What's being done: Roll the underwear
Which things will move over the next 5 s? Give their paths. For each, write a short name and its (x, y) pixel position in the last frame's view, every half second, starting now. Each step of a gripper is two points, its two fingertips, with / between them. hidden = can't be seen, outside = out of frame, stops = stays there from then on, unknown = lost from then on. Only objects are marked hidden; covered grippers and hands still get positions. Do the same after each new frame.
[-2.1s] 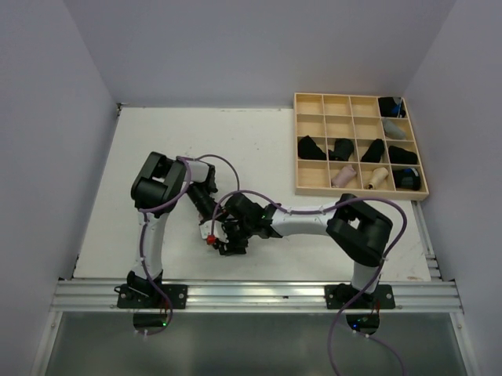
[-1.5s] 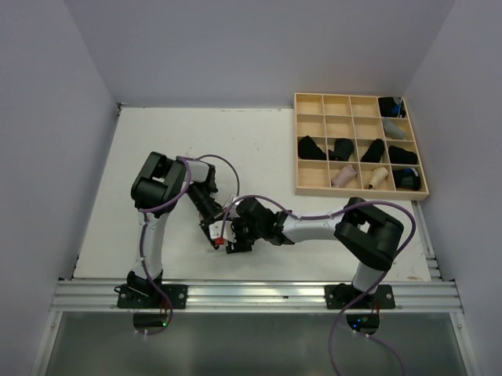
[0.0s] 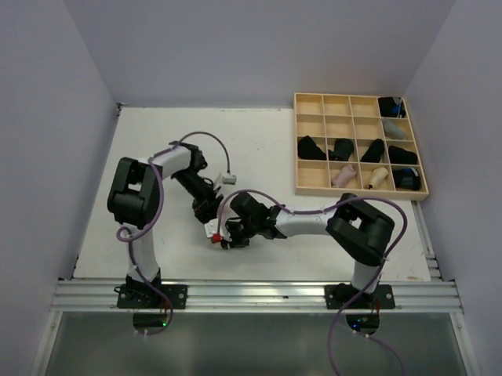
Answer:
white underwear with pink trim: (222, 228) (216, 227) (216, 225) (217, 224) (218, 225) (220, 226) (220, 226) (218, 226) (216, 226) (214, 226) (211, 229)
robot's left gripper: (215, 220)/(216, 230) (150, 134)/(170, 152) (183, 177)/(196, 204) (210, 234)/(209, 246) (214, 234)/(213, 240) (217, 241)/(217, 242) (218, 237)/(218, 237) (215, 233)/(215, 233) (215, 234)/(215, 234) (215, 233)/(215, 234) (208, 184)/(210, 190)
robot's right gripper: (223, 248)/(222, 245) (220, 244)/(220, 241) (217, 239)/(218, 238) (219, 236)/(219, 236) (220, 234)/(220, 234) (221, 208)/(226, 206) (248, 173)/(254, 160) (241, 237)/(238, 217) (229, 242)/(225, 224) (220, 235)/(219, 232) (220, 243)/(219, 240)

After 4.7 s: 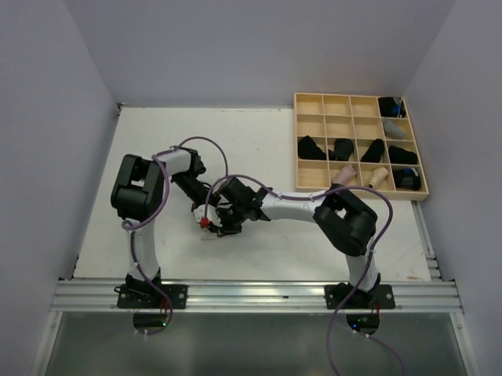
robot's left gripper: (214, 227)/(214, 229) (189, 171)/(193, 180) (185, 212)/(189, 226) (208, 232)/(206, 247) (207, 237)/(207, 238) (210, 236)/(210, 236) (210, 230)/(210, 230) (210, 230)/(210, 231) (209, 233)/(209, 233) (209, 233)/(209, 234) (198, 195)/(200, 200)
robot's right gripper: (219, 236)/(218, 234) (217, 243)/(217, 241) (214, 238)/(214, 237) (213, 236)/(214, 237) (212, 235)/(214, 236) (229, 191)/(237, 190) (242, 187)/(246, 176) (219, 241)/(213, 221) (220, 240)/(215, 222) (218, 236)/(217, 233) (218, 234)/(217, 230)

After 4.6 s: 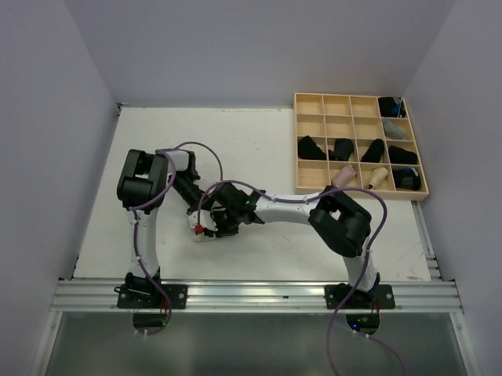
white underwear with pink trim: (206, 229) (206, 227) (206, 226) (206, 226) (208, 226) (212, 226) (215, 226) (216, 226) (216, 226) (214, 228) (226, 214)
robot's left gripper: (209, 232)/(209, 233) (184, 177)/(187, 184) (184, 209)/(187, 222) (202, 220)/(201, 233) (210, 230)/(209, 236) (214, 231)/(213, 233) (214, 227)/(214, 227) (214, 228)/(214, 228) (214, 228)/(214, 228) (213, 228)/(213, 229) (203, 178)/(208, 189)
robot's right gripper: (218, 236)/(216, 232) (218, 233)/(217, 230) (216, 232)/(216, 230) (219, 235)/(218, 234) (219, 236)/(219, 235) (229, 214)/(231, 210) (259, 189)/(261, 178) (226, 238)/(225, 215) (218, 239)/(216, 220) (216, 234)/(214, 225) (228, 243)/(226, 235)

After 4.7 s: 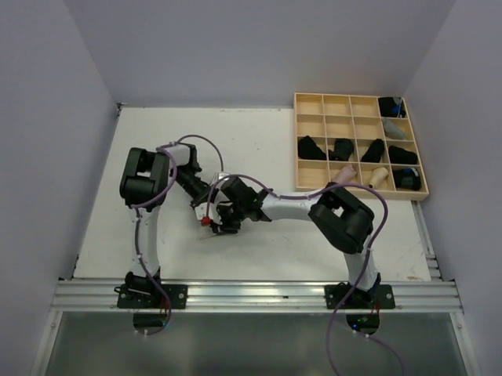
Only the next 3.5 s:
white underwear with pink trim: (213, 230) (238, 200) (283, 155) (313, 164) (308, 172) stops
robot's left gripper: (213, 223)/(214, 225) (196, 151)/(206, 170) (191, 125)/(207, 144) (184, 122)/(203, 139) (183, 124)/(202, 141) (185, 135)/(203, 151) (184, 132)/(203, 145) (179, 126)/(199, 136)
robot's right gripper: (218, 235)/(216, 226) (236, 235)/(235, 228) (289, 158)/(293, 153) (320, 167)/(326, 162) (309, 179)/(314, 174) (305, 180)/(311, 175) (304, 174)/(321, 161) (294, 159)/(313, 147)

